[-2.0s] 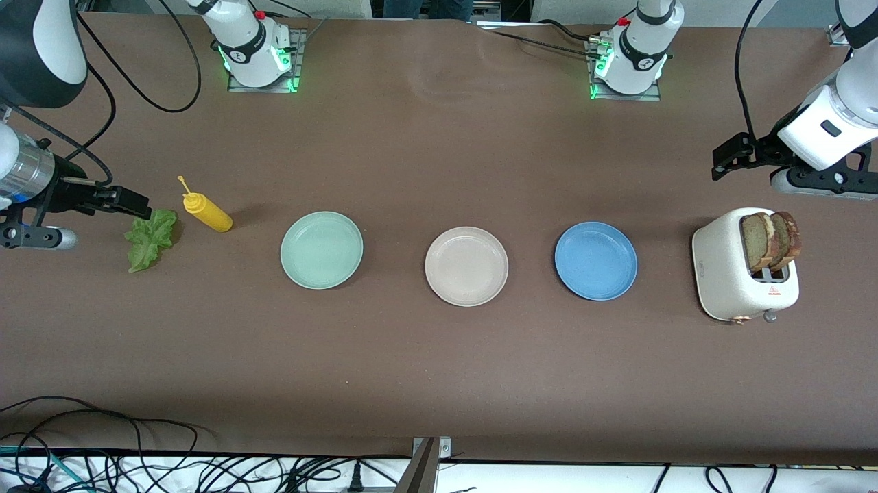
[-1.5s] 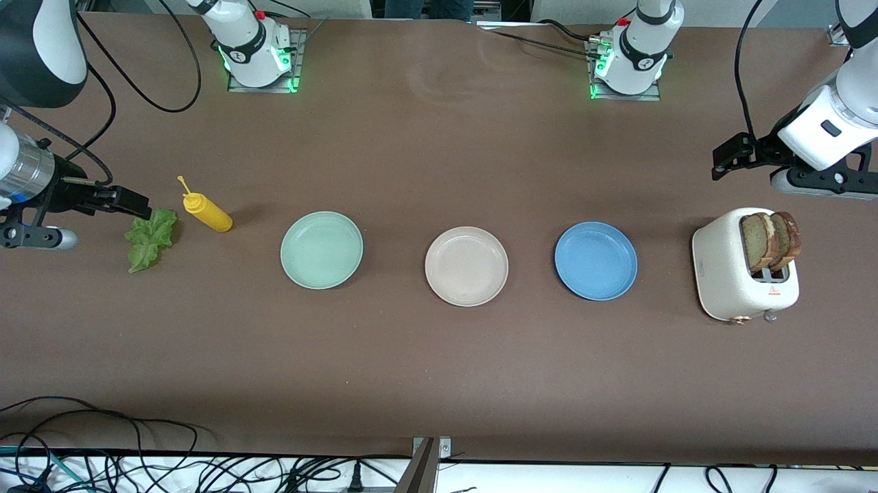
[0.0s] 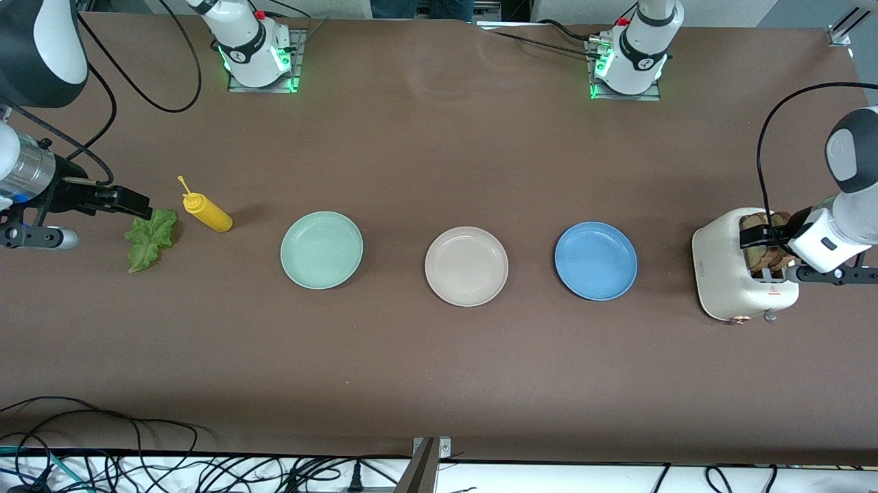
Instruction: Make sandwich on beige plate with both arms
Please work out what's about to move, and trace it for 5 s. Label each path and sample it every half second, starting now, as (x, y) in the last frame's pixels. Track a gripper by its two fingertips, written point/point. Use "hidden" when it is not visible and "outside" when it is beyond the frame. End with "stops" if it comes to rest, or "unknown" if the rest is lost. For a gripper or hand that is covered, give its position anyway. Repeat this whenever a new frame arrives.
slice of brown bread: (757, 242) (757, 242) (757, 242) (760, 242) (765, 236) (745, 236) (677, 242) (603, 248) (543, 253) (482, 259) (468, 262)
robot's left gripper: (743, 244)/(789, 245) (740, 236)/(779, 237) (750, 237)/(763, 237) (759, 237)/(765, 237) (785, 223)/(790, 223) (765, 222)/(770, 223) (689, 223)/(693, 224) (599, 236)/(602, 238) (509, 241)/(513, 242) (482, 257)/(485, 258) (480, 255)/(484, 258)

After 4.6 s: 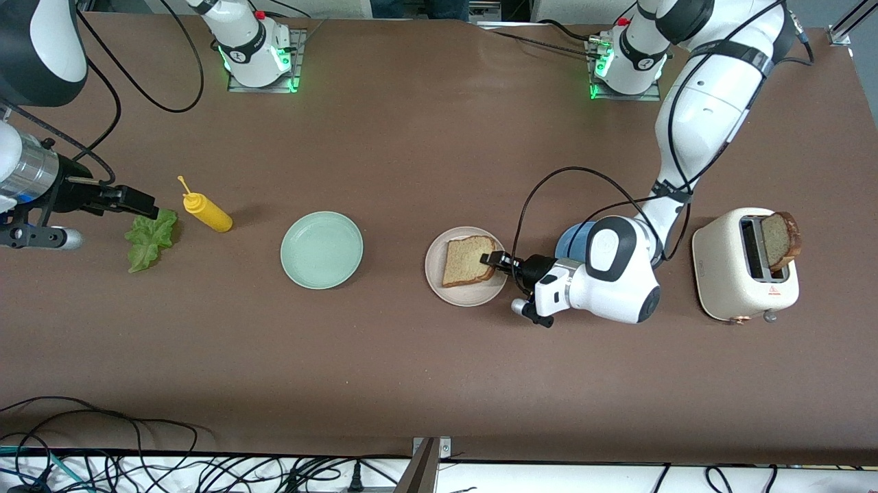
robot's left gripper: (481, 257)/(483, 258) (480, 255)/(486, 261) (495, 260)/(517, 276) (551, 262)/(582, 283) (636, 261)/(681, 281) (689, 220)/(743, 234) (701, 182)/(757, 192) (703, 187)/(759, 196) stops
robot's right gripper: (104, 211)/(153, 214) (104, 211)/(153, 214) (105, 211)/(154, 214) (105, 211)/(154, 214) (104, 211)/(153, 214) (95, 211)/(144, 216) (69, 221)/(115, 227) (109, 235)/(147, 241) (127, 228)/(163, 232) (137, 235)/(169, 239) (148, 237)/(154, 238)

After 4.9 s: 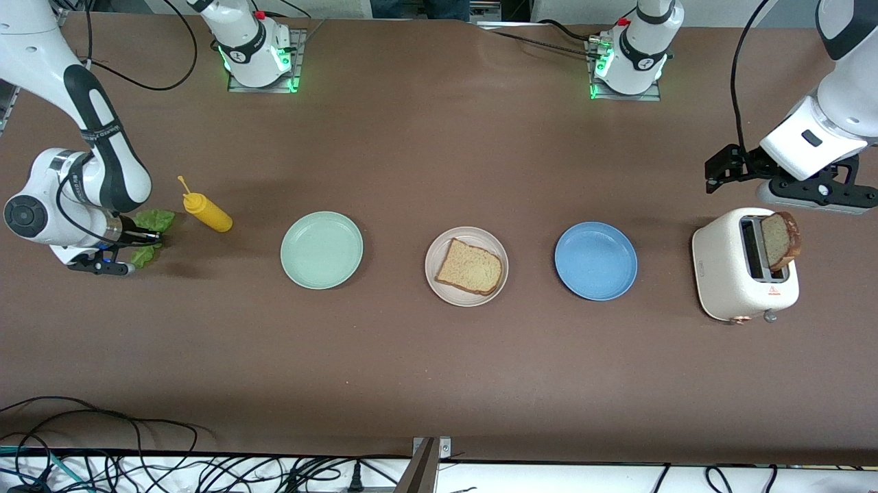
green lettuce leaf: (148, 237) (138, 234) (159, 220) (284, 215) (399, 240) (460, 256) (463, 262) (466, 271) (468, 278) stops
robot's right gripper: (147, 237)/(158, 238) (141, 235)/(145, 235) (150, 221)/(155, 221) (307, 211)/(311, 213) (431, 247)/(433, 249) (470, 262)/(471, 264) (467, 267)/(469, 270) (461, 261)/(472, 278) (437, 253)/(455, 285) (323, 238)/(353, 269) (171, 214)/(212, 222)

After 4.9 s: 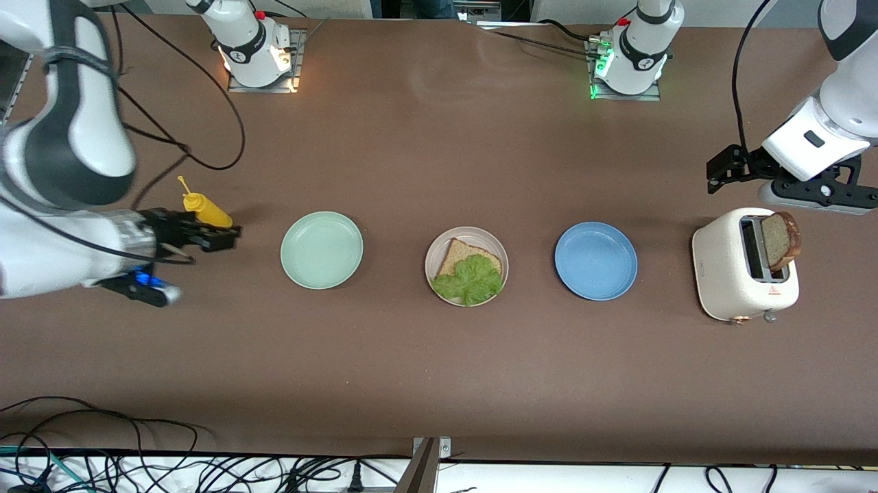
yellow mustard bottle: (206, 210) (206, 210) (206, 210) (206, 210) (206, 210) (206, 210) (206, 210) (212, 220) (240, 241) (292, 243) (370, 242)
robot's right gripper: (194, 216)/(235, 229) (114, 214)/(150, 202) (123, 226)/(139, 195) (167, 245)/(171, 208) (179, 247)/(179, 210) (195, 234)/(194, 199) (211, 232)/(210, 198) (233, 235)/(233, 218) (258, 254)/(258, 246) (295, 256)/(295, 248) (353, 251)/(354, 243)

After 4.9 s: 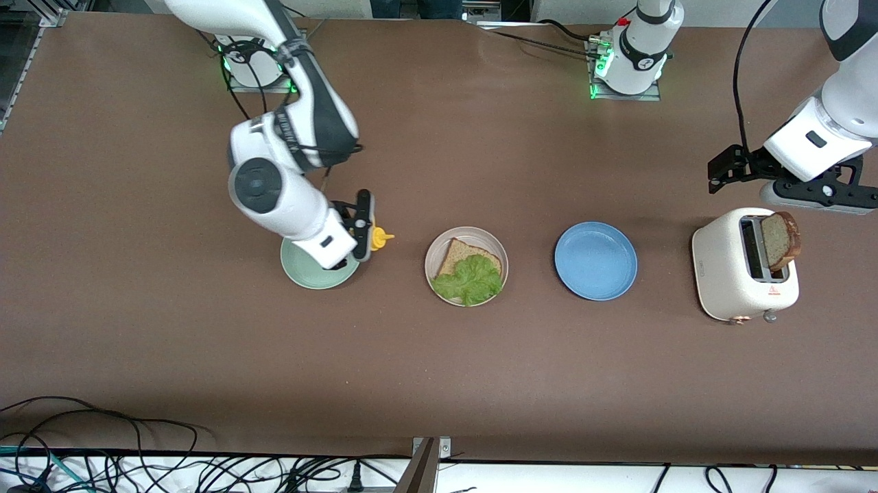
yellow mustard bottle: (366, 240) (387, 254) (395, 264) (390, 267) (322, 262) (264, 245) (206, 226) (192, 214) (208, 215) (213, 217) (215, 218)
robot's right gripper: (347, 249)/(347, 242) (381, 262)/(383, 255) (384, 276)/(384, 270) (379, 278)/(378, 272) (330, 274)/(330, 267) (234, 256)/(235, 248) (193, 235)/(193, 228) (217, 221)/(217, 215) (231, 226)/(231, 220) (235, 228)/(235, 222) (237, 237)/(238, 213)

